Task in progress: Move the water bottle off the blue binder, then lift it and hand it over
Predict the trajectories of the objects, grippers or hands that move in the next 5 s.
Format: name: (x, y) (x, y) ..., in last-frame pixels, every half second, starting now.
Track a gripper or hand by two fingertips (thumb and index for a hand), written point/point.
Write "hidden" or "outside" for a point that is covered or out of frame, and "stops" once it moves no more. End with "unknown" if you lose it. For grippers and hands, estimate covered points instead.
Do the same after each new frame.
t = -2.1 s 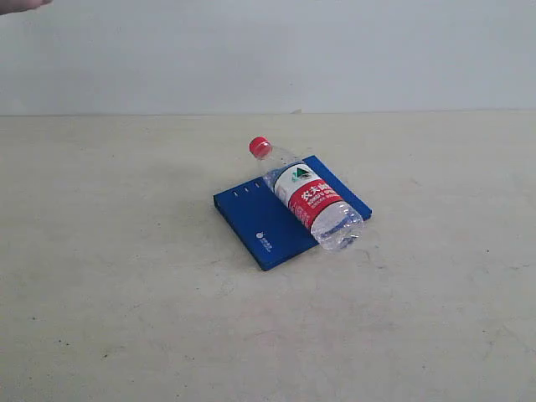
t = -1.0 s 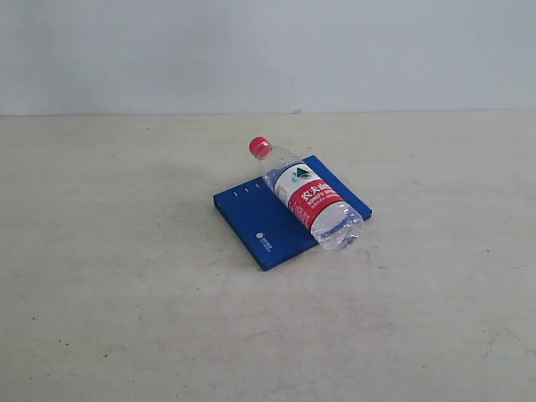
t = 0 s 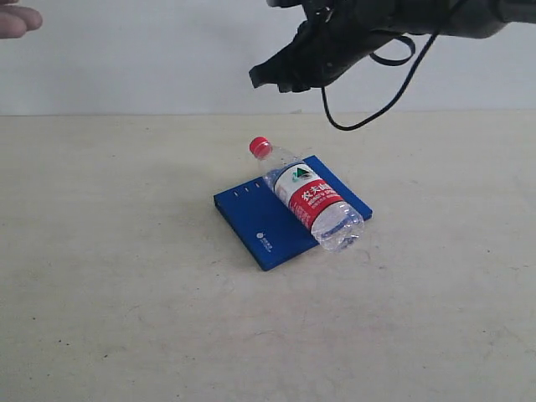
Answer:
clear water bottle with red cap and label: (307, 198) (307, 197) (307, 195) (307, 194) (357, 136) (392, 98) (384, 83) (384, 80) (386, 72) stops
human hand: (15, 0)/(40, 18) (10, 0)/(36, 12) (5, 0)/(32, 6) (0, 0)/(28, 0) (1, 0)/(29, 6) (1, 0)/(28, 12) (3, 0)/(31, 18) (26, 3)/(55, 28) (78, 16)/(121, 58) outside outside
robot's right gripper: (280, 87)/(289, 84) (250, 129)/(291, 118) (249, 159)/(277, 154) (257, 147)/(282, 143) (355, 90)/(379, 88) (382, 36)/(405, 32) (384, 37)/(404, 33) (374, 38)/(407, 31) outside (416, 26)/(455, 16) (324, 112)/(350, 113)

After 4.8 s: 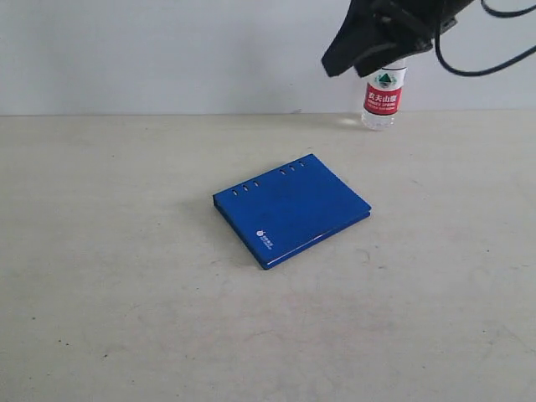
blue ring binder: (291, 210) (291, 210) (291, 210) (291, 210) (291, 210) (291, 210) (295, 212) (320, 229) (332, 237) stops
human hand: outside outside outside outside outside outside outside (151, 0)/(197, 14) (156, 0)/(203, 9) (158, 0)/(206, 8) (153, 0)/(201, 15)
robot's left gripper: outside outside outside outside outside (103, 160)/(106, 160) (212, 168)/(232, 157) (230, 190)/(250, 185) (273, 236)/(291, 229) (283, 211)/(302, 195) (273, 204)/(295, 190)
robot's right gripper: (328, 69)/(355, 71) (330, 167)/(357, 168) (335, 206)/(363, 210) (341, 113)/(369, 113) outside (306, 123)/(335, 140) (328, 139)/(360, 151) (332, 115)/(364, 127) (375, 157)/(407, 180) (396, 202)/(419, 229) (377, 210)/(394, 239)

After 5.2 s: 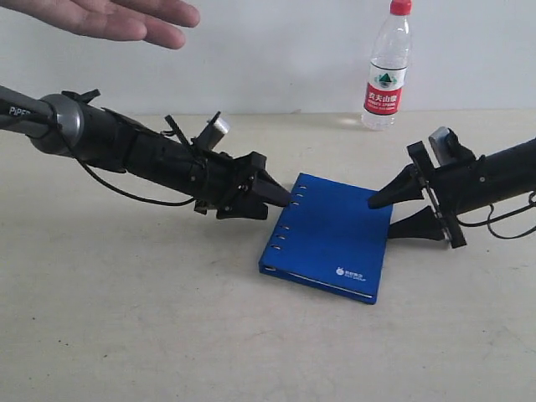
blue ring binder: (329, 236) (326, 234) (314, 227) (307, 218) (301, 209) (296, 199) (297, 199) (298, 200) (301, 204) (298, 202) (295, 200)
robot's left gripper: (269, 214)/(290, 202) (274, 231)/(293, 216) (264, 210)/(277, 188) (256, 198)/(267, 175) (219, 185)/(227, 166) (214, 192)/(227, 172) (239, 183)/(251, 164) (264, 175)/(275, 159) (268, 170)/(274, 162) (249, 173)/(254, 166) (259, 166)/(265, 156)
robot's right gripper: (366, 206)/(382, 234) (350, 198)/(363, 223) (337, 172)/(352, 194) (296, 189)/(314, 207) (310, 201)/(311, 201) (305, 185)/(305, 185) (305, 182)/(305, 182) (305, 181)/(306, 181) (306, 189)/(326, 198) (329, 217)/(359, 222) (334, 204)/(336, 204)

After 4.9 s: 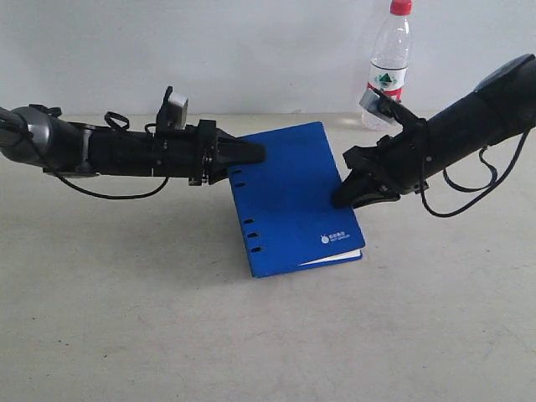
blue ring binder: (295, 199) (296, 202) (300, 189) (271, 201) (173, 106) (114, 39) (186, 0) (211, 0) hidden (281, 0) (252, 16)
robot's left gripper: (260, 165)/(265, 156) (278, 179)/(290, 160) (276, 166)/(280, 158) (255, 138)/(261, 138) outside outside outside outside/(1, 60) outside outside outside
robot's right gripper: (332, 203)/(338, 205) (335, 205)/(337, 205) (349, 186)/(351, 187) (499, 109)/(499, 109) (529, 70)/(529, 70) (529, 71)/(529, 71) (529, 71)/(529, 71) (528, 71)/(529, 71) (513, 36)/(513, 36) outside outside

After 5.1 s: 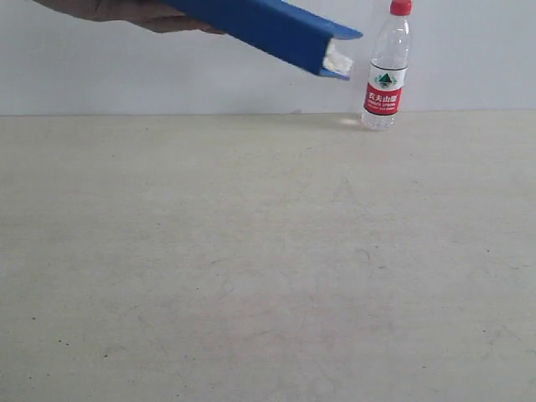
blue ring binder: (247, 18) (240, 10) (220, 34) (198, 60) (173, 65) (133, 109) (183, 84) (213, 73) (210, 62) (205, 57) (208, 35)
human hand: (197, 0)/(226, 32) (182, 0)/(219, 44) (161, 0)/(195, 40) (140, 0)/(168, 33) (125, 2)/(141, 37) (125, 17)/(112, 66) (156, 45)/(140, 104) (179, 33)/(163, 92) (174, 15)/(169, 73) (166, 13)/(168, 68) (158, 2)/(181, 50)

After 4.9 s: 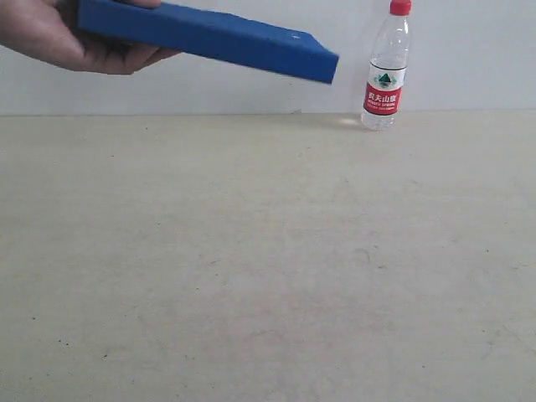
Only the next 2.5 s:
blue ring binder: (209, 38) (201, 17) (217, 31) (249, 55) (258, 73) (240, 84)
human hand: (159, 3)/(181, 51) (152, 0)/(184, 40) (170, 1)/(173, 51) (174, 2)/(155, 75) (156, 12)/(166, 88) (154, 19)/(150, 88)

